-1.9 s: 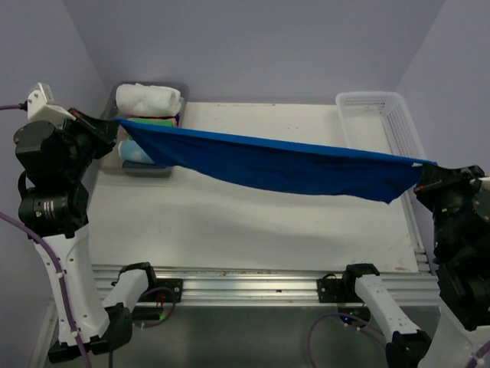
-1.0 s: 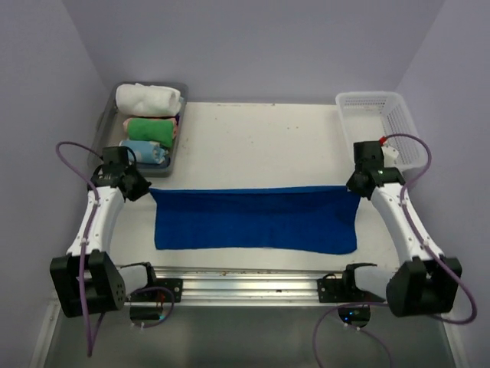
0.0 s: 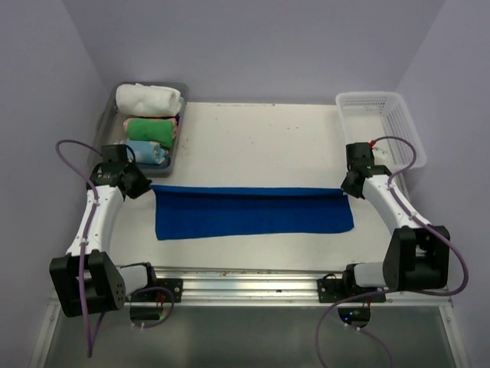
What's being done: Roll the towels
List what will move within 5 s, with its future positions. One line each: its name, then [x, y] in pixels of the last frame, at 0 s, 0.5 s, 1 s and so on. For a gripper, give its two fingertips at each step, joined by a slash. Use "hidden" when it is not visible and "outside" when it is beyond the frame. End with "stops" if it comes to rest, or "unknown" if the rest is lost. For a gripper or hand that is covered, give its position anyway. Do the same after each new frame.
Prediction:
robot's left gripper: [149, 187]/[149, 187] [153, 210]/[153, 210] [154, 218]/[154, 218] [154, 221]/[154, 221] [158, 229]/[158, 229] [152, 220]/[162, 211] [178, 217]/[183, 214] [173, 223]/[177, 220] [170, 223]/[173, 219] stops
robot's right gripper: [353, 192]/[353, 192] [355, 210]/[355, 210] [353, 218]/[353, 218] [355, 219]/[355, 219] [354, 221]/[354, 221] [351, 202]/[361, 209] [341, 212]/[342, 213] [340, 218]/[344, 220] [341, 216]/[353, 224] [345, 229]/[348, 232] [349, 231]/[349, 231]

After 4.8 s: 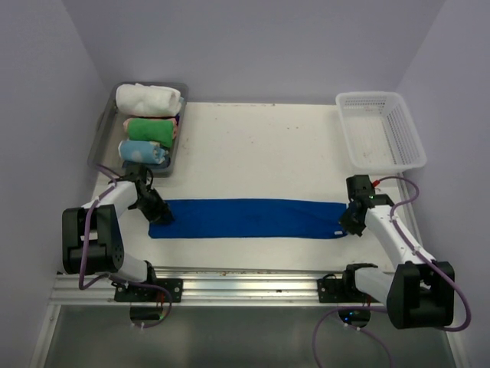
blue towel: [247, 219] [244, 219] [244, 219] [244, 219] [244, 219] [244, 219] [244, 219] [251, 218] [278, 209] [277, 207] [260, 212]
robot's left gripper: [169, 222]/[173, 219] [166, 220]/[170, 217] [165, 220]/[169, 217] [165, 220]/[169, 217] [165, 220]/[169, 217] [165, 220]/[169, 217] [165, 220]/[169, 217] [168, 221]/[172, 218] [203, 221]/[207, 219] [214, 213]/[219, 211] [186, 221]/[188, 220]
robot's right gripper: [346, 230]/[346, 230] [346, 236]/[347, 237] [345, 216]/[355, 223] [339, 212]/[346, 215] [343, 211]/[343, 211] [343, 209]/[350, 213] [340, 216]/[346, 218] [354, 207]/[354, 207] [376, 170]/[376, 170] [341, 158]/[341, 158] [284, 176]/[284, 176]

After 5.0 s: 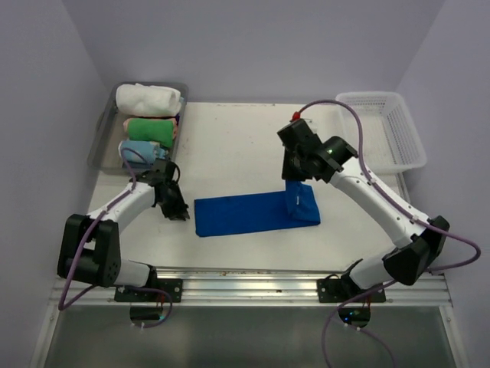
blue towel: [260, 212] [250, 213] [244, 215] [243, 215] [242, 215] [239, 215] [237, 215] [237, 215] [235, 215] stops
robot's left gripper: [186, 218]/[189, 216] [192, 226]/[192, 226] [197, 225]/[197, 225] [197, 225]/[197, 225] [197, 225]/[197, 225] [197, 225]/[197, 225] [190, 225]/[190, 225] [178, 204]/[179, 204] [184, 209]/[184, 208] [177, 199]/[178, 199] [197, 208]/[198, 208]
robot's right gripper: [288, 175]/[288, 175] [236, 189]/[236, 189] [213, 199]/[213, 199] [206, 202]/[206, 202] [205, 202]/[205, 202] [202, 202]/[202, 202] [195, 205]/[206, 203] [233, 200]/[234, 200] [220, 219]/[221, 219] [208, 230]/[208, 230] [260, 206]/[260, 206]

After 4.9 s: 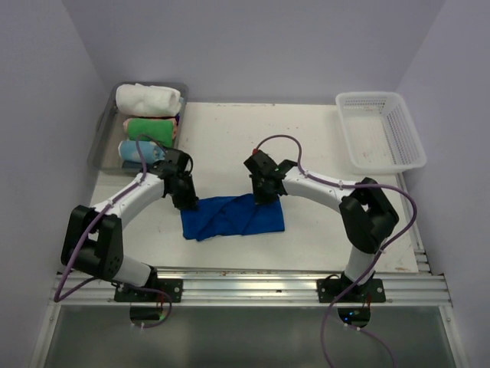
robot's left gripper: [197, 209]/[199, 208] [193, 208]/[195, 207] [188, 206]/[190, 206] [187, 211]/[189, 210] [213, 210]/[223, 209] [229, 202]/[247, 204] [240, 205]/[254, 209] [250, 209]/[250, 209] [240, 209]/[240, 209] [210, 198]/[228, 200] [190, 215]/[194, 213]
robot's right gripper: [259, 204]/[259, 204] [246, 209]/[246, 209] [262, 202]/[279, 200] [258, 195]/[276, 193] [258, 198]/[274, 196] [256, 199]/[273, 197] [255, 200]/[272, 198] [254, 201]/[271, 199] [261, 200]/[278, 199] [250, 210]/[266, 208] [218, 224]/[227, 219]

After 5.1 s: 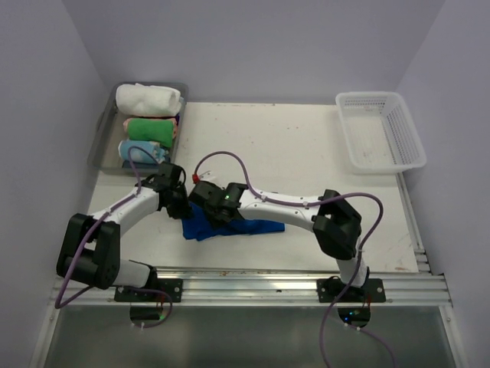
robot's left gripper: [190, 216]/[193, 215] [190, 220]/[190, 220] [189, 221]/[190, 220] [193, 211]/[212, 209] [193, 217]/[207, 216] [191, 217]/[199, 216] [182, 211]/[193, 208] [198, 218]/[210, 213] [205, 221]/[214, 217] [211, 215]/[211, 215] [202, 212]/[202, 212]
robot's right gripper: [218, 222]/[228, 216] [225, 215]/[225, 215] [214, 194]/[225, 189] [230, 207]/[242, 203] [229, 226]/[241, 225] [218, 227]/[230, 228] [198, 208]/[210, 209] [235, 201]/[248, 202] [251, 200]/[264, 201] [252, 201]/[266, 203] [254, 209]/[267, 209]

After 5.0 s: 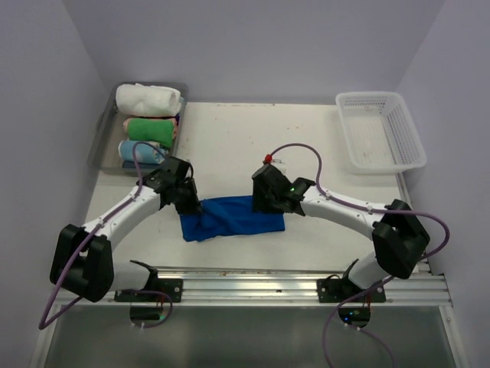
robot's left gripper: [203, 212]/[203, 212] [192, 203]/[193, 203] [188, 208]/[200, 204] [191, 220]/[198, 217] [195, 216]/[195, 216] [194, 213]/[197, 211] [190, 216]/[196, 213] [195, 215]/[199, 214] [195, 210]/[195, 210] [194, 214]/[194, 214] [192, 222]/[192, 222]
robot's right gripper: [254, 208]/[267, 208] [258, 216]/[271, 215] [263, 217]/[276, 216] [272, 215]/[286, 216] [272, 220]/[280, 221] [281, 221]/[281, 221] [281, 221]/[281, 221] [281, 221]/[281, 221] [281, 221]/[281, 221] [281, 221]/[281, 221] [284, 225]/[286, 225]

